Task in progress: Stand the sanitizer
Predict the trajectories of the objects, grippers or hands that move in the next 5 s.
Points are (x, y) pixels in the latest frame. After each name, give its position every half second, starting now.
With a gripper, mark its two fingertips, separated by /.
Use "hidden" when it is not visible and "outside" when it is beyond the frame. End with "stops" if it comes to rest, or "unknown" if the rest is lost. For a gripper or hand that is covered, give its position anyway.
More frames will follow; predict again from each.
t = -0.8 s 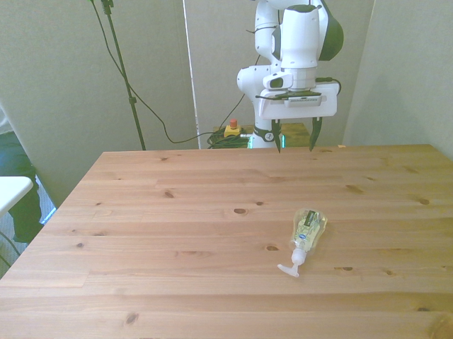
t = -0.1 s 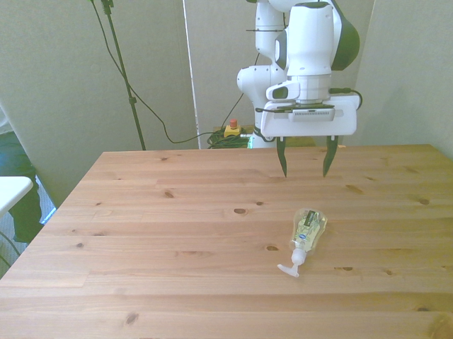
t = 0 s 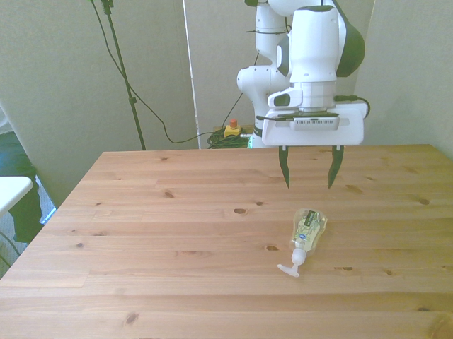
clear sanitizer pump bottle: (306, 237) (306, 237) (306, 237) (306, 237) (306, 237) (311, 239) (318, 242) (324, 244) (331, 243) (332, 239) (332, 235)
robot gripper: (289, 188)/(329, 189) (288, 230)/(331, 236) (285, 265)/(331, 276) (280, 269)/(321, 281) (287, 271)/(312, 279) (297, 261)/(315, 266) (308, 246)/(322, 250) (319, 232)/(329, 234) (331, 217)/(341, 219) (328, 216)/(347, 221) (325, 216)/(354, 223)

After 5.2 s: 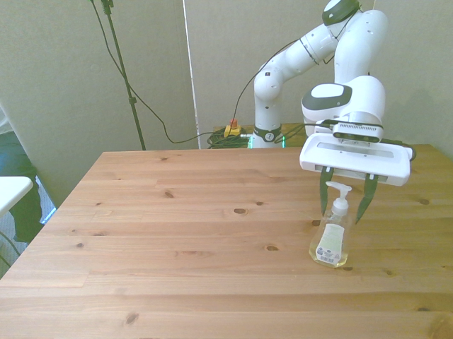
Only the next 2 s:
robot gripper: (323, 215)/(356, 224) (315, 216)/(363, 227) (324, 215)/(372, 224) (331, 201)/(376, 206) (341, 199)/(384, 201)

